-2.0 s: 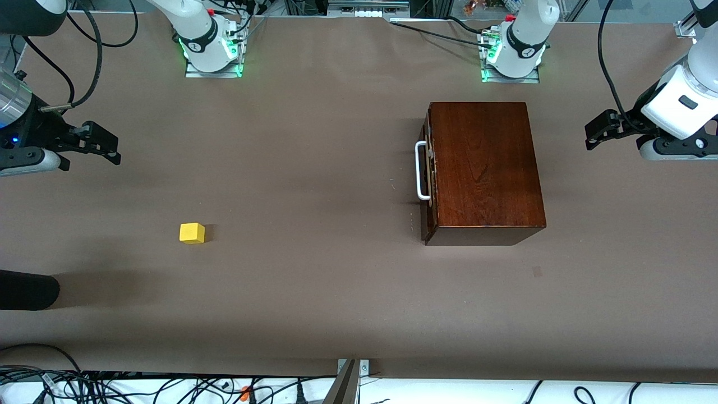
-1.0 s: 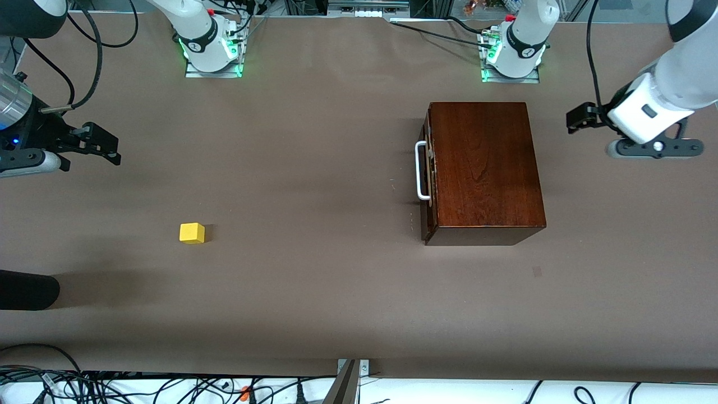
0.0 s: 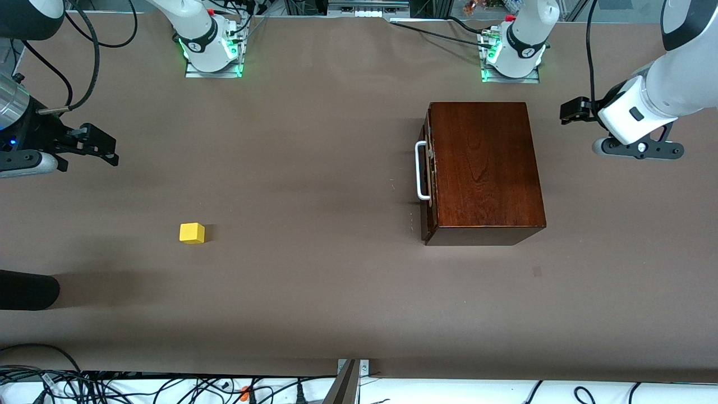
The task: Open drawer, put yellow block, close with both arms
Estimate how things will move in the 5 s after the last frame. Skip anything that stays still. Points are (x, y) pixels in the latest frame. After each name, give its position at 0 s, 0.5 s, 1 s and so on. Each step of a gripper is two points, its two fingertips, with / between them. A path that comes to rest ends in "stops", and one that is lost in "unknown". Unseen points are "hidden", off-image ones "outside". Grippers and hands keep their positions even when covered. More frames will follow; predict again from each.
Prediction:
robot's left gripper: (564, 119)/(608, 123) (513, 111)/(554, 123) (442, 123)/(482, 132) (388, 144)/(424, 149) (367, 155)/(401, 160) (365, 173)/(398, 176) (372, 175)/(404, 179) (389, 177)/(421, 179) (392, 182)/(423, 182) (374, 184)/(405, 183) (363, 183)/(394, 181)

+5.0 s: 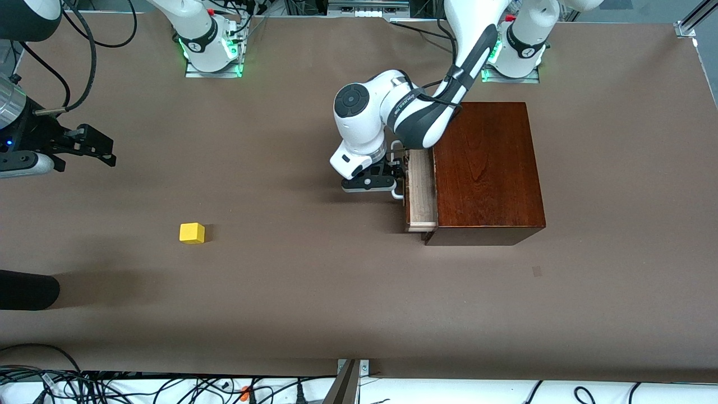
robot's left gripper: (363, 183)/(394, 181) (362, 183)/(393, 181) (359, 183)/(390, 182) (358, 183)/(390, 182) (358, 183)/(390, 182) (360, 168)/(391, 166) (365, 152)/(400, 149) (438, 153)/(482, 149) (529, 169)/(575, 172) (583, 180)/(630, 184) (594, 164)/(641, 167)
robot's right gripper: (65, 167)/(112, 163) (65, 167)/(112, 163) (65, 167)/(112, 163) (65, 167)/(112, 163) (66, 167)/(112, 163) (64, 170)/(111, 165) (79, 179)/(123, 175) (110, 195)/(150, 191) (144, 221)/(179, 217) (160, 233)/(191, 229) (172, 236)/(201, 234)

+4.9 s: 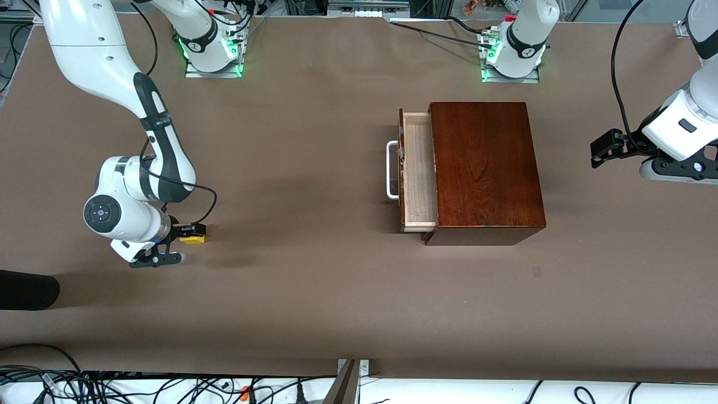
yellow block: (192, 233) (193, 234) (200, 238) (279, 213) (366, 188) (405, 144) (416, 139) (417, 145) (416, 150) (416, 155) (416, 156)
robot's left gripper: (595, 164)/(642, 167) (592, 163)/(639, 167) (591, 161)/(638, 165) (587, 159)/(633, 164) (585, 158)/(631, 163) (584, 158)/(630, 163) (583, 158)/(630, 163) (583, 158)/(629, 162) (582, 157)/(629, 162) (582, 157)/(628, 162) (576, 151)/(621, 157)
robot's right gripper: (169, 237)/(199, 234) (179, 234)/(200, 232) (187, 239)/(205, 235) (271, 229)/(287, 216) (361, 194)/(371, 177) (410, 145)/(413, 128) (416, 149)/(417, 133) (415, 154)/(415, 139) (414, 157)/(414, 141) (410, 164)/(410, 146) (402, 158)/(406, 128)

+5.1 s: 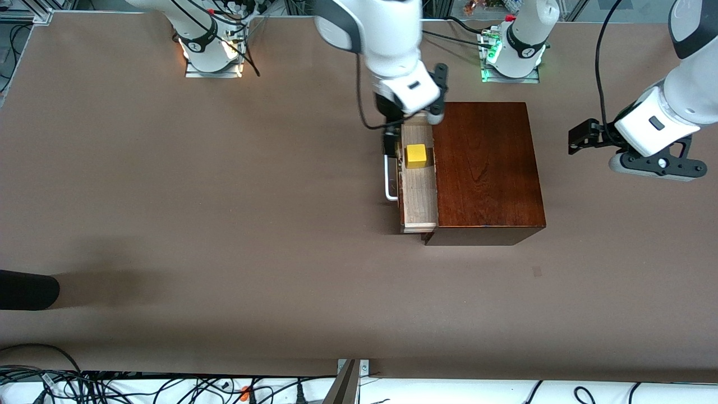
robot's left gripper: (571, 150)/(616, 156) (519, 139)/(557, 159) (434, 146)/(454, 178) (377, 145)/(377, 179) (376, 146)/(370, 176) (396, 148)/(390, 178) (413, 150)/(409, 180) (412, 153)/(410, 184) (432, 134)/(448, 168) (507, 146)/(543, 171) (594, 160)/(643, 166)
robot's right gripper: (392, 156)/(398, 125) (222, 203)/(257, 168) (88, 208)/(134, 183) (69, 155)/(115, 140) (84, 125)/(129, 115) (80, 131)/(126, 122) stops

